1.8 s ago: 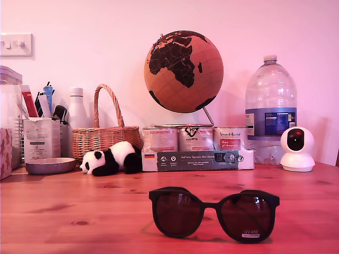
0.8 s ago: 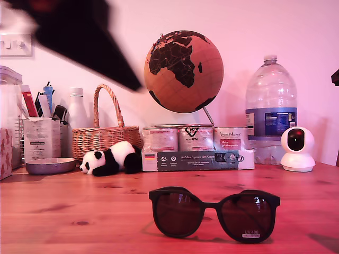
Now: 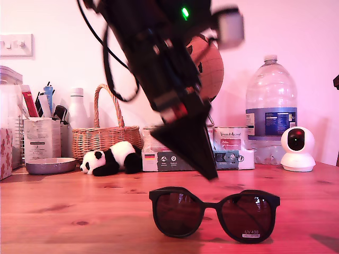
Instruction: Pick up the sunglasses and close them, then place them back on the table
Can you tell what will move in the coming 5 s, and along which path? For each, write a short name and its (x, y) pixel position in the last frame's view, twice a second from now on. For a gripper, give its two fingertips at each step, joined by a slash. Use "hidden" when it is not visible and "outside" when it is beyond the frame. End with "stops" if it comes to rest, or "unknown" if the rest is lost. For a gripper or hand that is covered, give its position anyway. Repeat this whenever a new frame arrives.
black sunglasses: (214, 214) (214, 214) (215, 214) (205, 197) (201, 127) (184, 75) (155, 62) (145, 57) (151, 48) (162, 27) (179, 61)
robot's left gripper: (214, 167)/(216, 177) (218, 215)/(218, 230) (219, 222)/(219, 224) (209, 223)/(209, 225) (213, 119)/(214, 119) (195, 74)/(196, 73) (157, 50)/(157, 50) (154, 60)/(155, 60) (161, 47)/(162, 47) (175, 16)/(176, 15) (186, 65)/(187, 65)
robot's right gripper: (337, 85)/(338, 85) (338, 86)/(338, 86) (338, 86)/(338, 86) (336, 92)/(337, 93) (331, 104)/(331, 105) (294, 67)/(294, 68) (276, 71)/(276, 71) (236, 24)/(237, 36) outside/(190, 17) outside/(182, 21) (162, 41)/(166, 72)

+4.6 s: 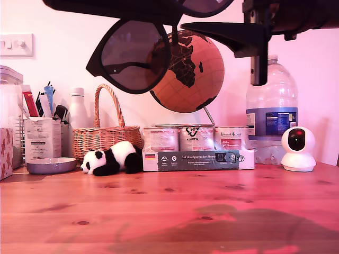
black sunglasses: (164, 23) (183, 71) (191, 82) (184, 90) (175, 76) (173, 74) (175, 62) (178, 45) (182, 29) (180, 41) (173, 70)
robot's left gripper: (176, 15)/(177, 15) (191, 77)/(192, 77) (198, 83)/(200, 83) (190, 91)/(191, 92) (184, 77)/(185, 77) (182, 75)/(183, 76) (203, 42)/(204, 41) (200, 24)/(201, 23) (206, 5)/(207, 3) (202, 21)/(203, 19) (184, 61)/(185, 60)
robot's right gripper: outside/(179, 23) (161, 48)/(166, 79) (156, 75)/(161, 104) (132, 85)/(139, 116) (153, 107)/(162, 132) (180, 113)/(188, 135) (171, 72)/(174, 96) (170, 74)/(176, 103) (163, 67)/(168, 97) (159, 22)/(157, 60) (165, 2)/(159, 46)

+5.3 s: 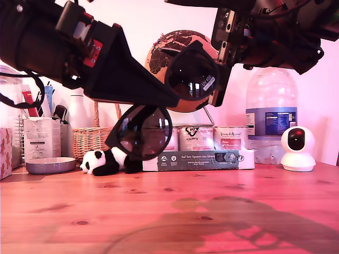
black sunglasses: (165, 103) (142, 132) (136, 156) (137, 179) (133, 199) (126, 208) (120, 207) (124, 206) (127, 206) stops
robot's left gripper: (172, 101)/(173, 101) (152, 120)/(153, 119) (152, 150)/(154, 149) (153, 176)/(154, 174) (149, 201)/(151, 200) (137, 215)/(146, 207) (142, 196)/(152, 187) (117, 183)/(126, 180) (135, 80)/(135, 80) (99, 54)/(100, 54) (42, 86)/(42, 86)
robot's right gripper: (165, 2)/(158, 46) (173, 51)/(177, 79) (159, 36)/(160, 52) outside outside outside (211, 4)/(211, 5) (211, 5)/(212, 5) (242, 17)/(242, 17) (300, 25)/(301, 25) (337, 71)/(338, 71)

